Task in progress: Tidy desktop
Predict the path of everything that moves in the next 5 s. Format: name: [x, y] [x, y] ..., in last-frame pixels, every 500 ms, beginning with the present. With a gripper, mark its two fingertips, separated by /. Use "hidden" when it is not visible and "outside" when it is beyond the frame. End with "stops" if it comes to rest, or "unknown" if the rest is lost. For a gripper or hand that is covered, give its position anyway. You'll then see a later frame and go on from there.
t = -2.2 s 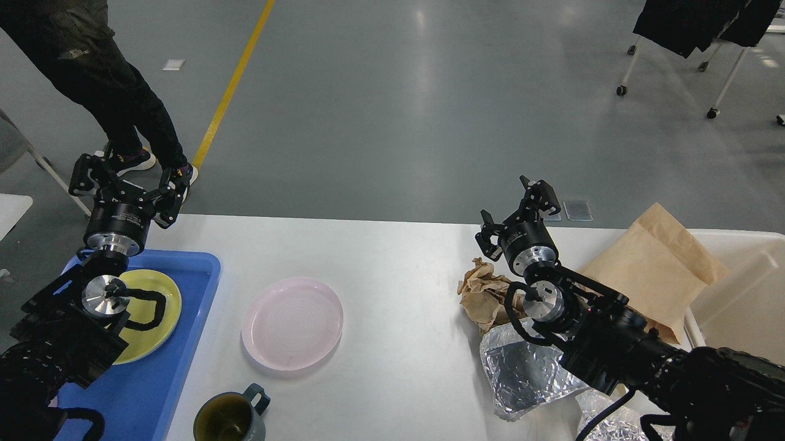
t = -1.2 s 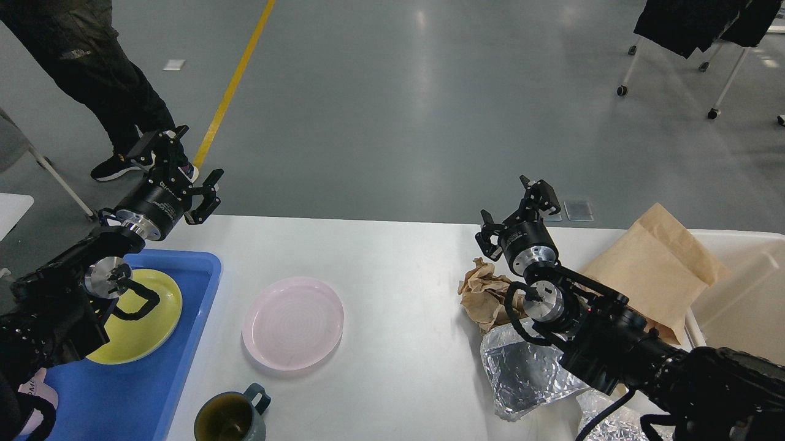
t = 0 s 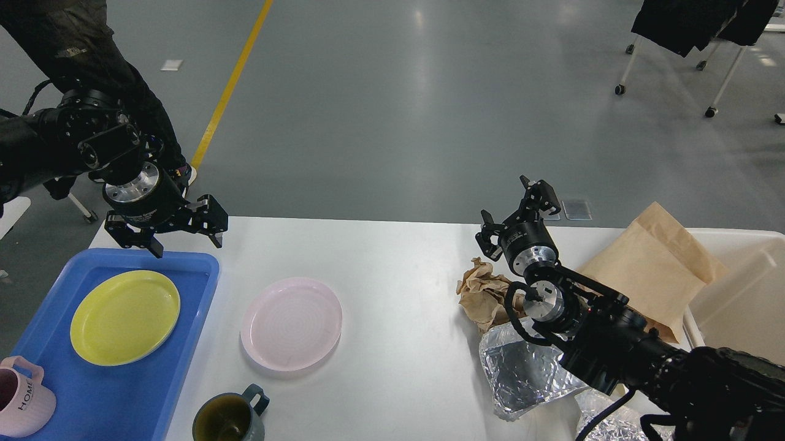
dark teal mug: [231, 420] [231, 420] [231, 420] [231, 420] [231, 420] [231, 420] [231, 420] [234, 419] [247, 414] [244, 357] [186, 347]
robot's left gripper: [215, 239]/[161, 248] [206, 240]/[147, 235] [249, 323]/[193, 312] [241, 350]/[184, 339] [237, 392]/[180, 382] [243, 411]/[188, 402] [234, 420]/[180, 411] [230, 412]/[207, 408] [223, 411]/[223, 411] [251, 361]/[251, 361] [127, 345]/[127, 345]

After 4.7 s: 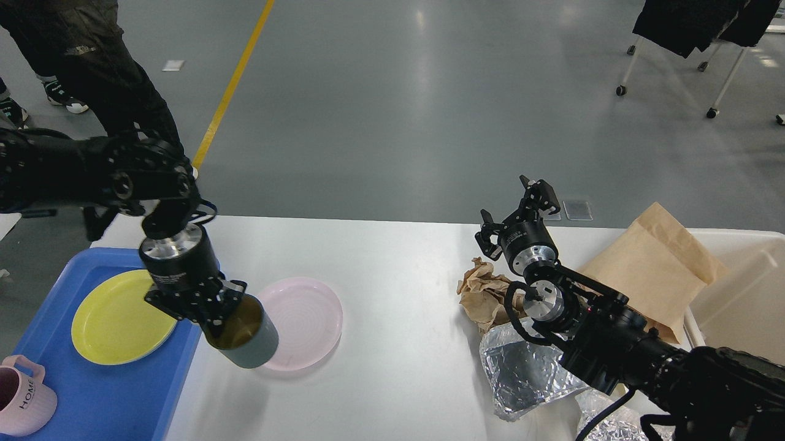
dark teal mug: [242, 331] [147, 359] [100, 383] [100, 395] [96, 401] [91, 405] stops
robot's left gripper: [207, 330]/[207, 330] [98, 362]/[98, 362] [54, 399]/[54, 399] [82, 396]/[48, 406] [110, 360]/[42, 373] [187, 245]/[124, 244] [224, 252]/[166, 245] [255, 306]/[205, 302] [267, 316]/[220, 315] [264, 320]/[218, 320] [266, 324]/[231, 325]

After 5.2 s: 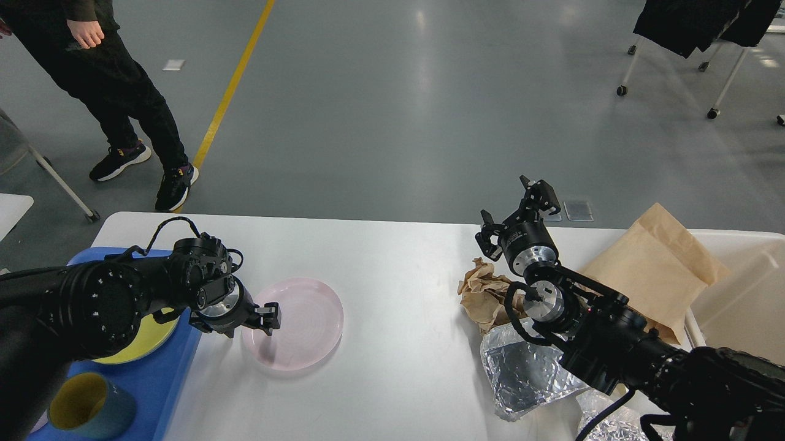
pink plate: [293, 325] [293, 333] [292, 345] [295, 288] [271, 182] [207, 202] [153, 285] [119, 294] [119, 303] [124, 311] [126, 315]
robot's left gripper: [261, 330]/[236, 331] [246, 351]/[246, 351] [240, 344]/[240, 344] [242, 282]/[242, 282] [214, 183]/[214, 183] [141, 220]/[141, 220] [94, 307]/[94, 307] [61, 321]/[61, 321] [67, 329]/[62, 333] [82, 312]/[36, 343] [95, 247]/[54, 282]

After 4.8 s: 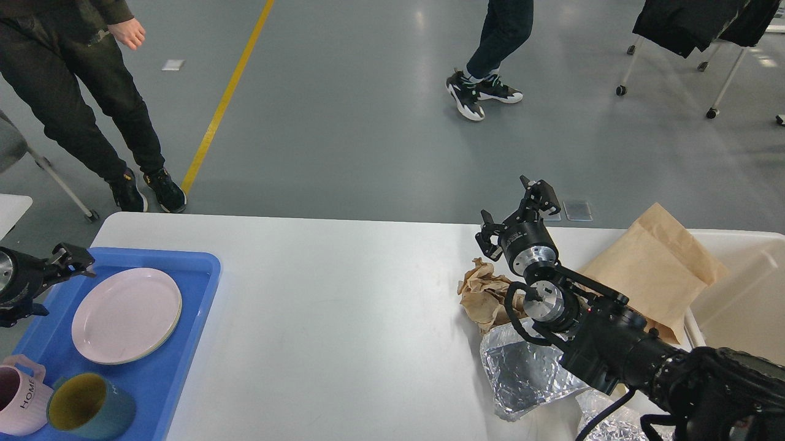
robot's left gripper: [85, 274]/[39, 308] [109, 178]/[92, 222] [133, 115]/[161, 160] [118, 101]/[170, 129] [73, 76]/[131, 106] [41, 68]/[106, 96] [108, 118]/[162, 143] [135, 149]/[186, 171] [142, 178]/[191, 198] stops

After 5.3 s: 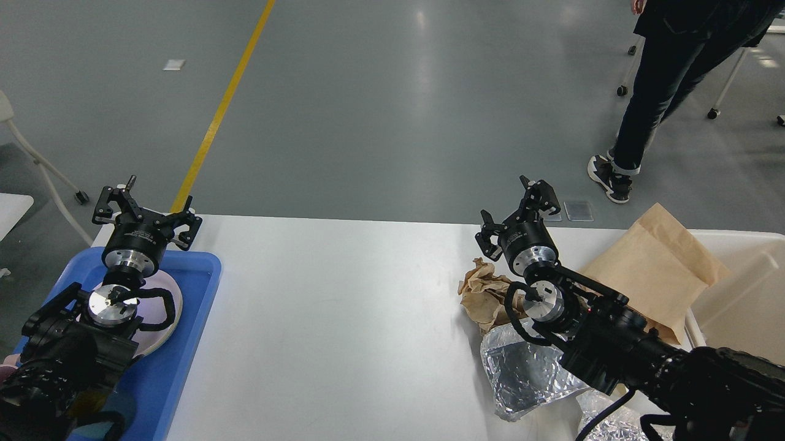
robot's right gripper: [519, 174]/[484, 206] [519, 174]/[484, 206] [521, 160]/[486, 193] [552, 150]/[516, 182] [563, 148]/[526, 181] [593, 136]/[554, 169] [531, 146]/[540, 184] [569, 200]/[612, 223] [516, 253]/[571, 260] [470, 234]/[527, 235] [461, 272]/[509, 277]

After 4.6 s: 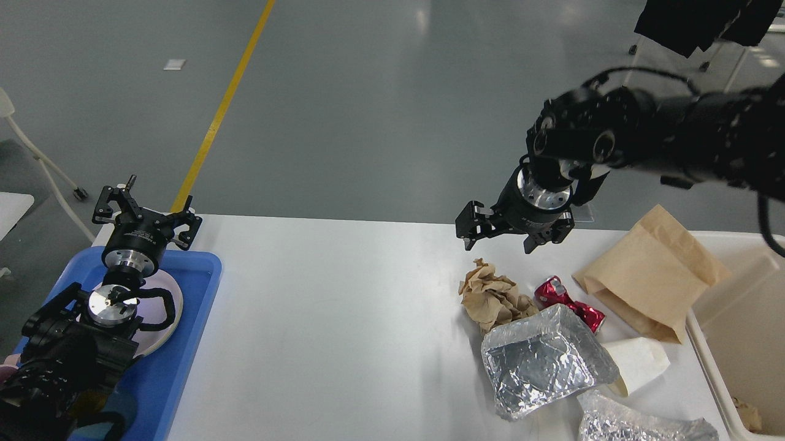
crumpled brown paper: [494, 298] [494, 298] [497, 303] [526, 243] [556, 183] [622, 152] [773, 319] hidden hidden [732, 386] [732, 386]
robot's right gripper: [467, 250]/[520, 252] [461, 269]/[507, 275] [479, 294]/[481, 295] [472, 287]/[472, 287] [506, 171]/[506, 171] [625, 132]/[625, 132] outside [783, 326]/outside [665, 195]/[720, 217] [577, 226]/[644, 237] [610, 248]/[672, 267]

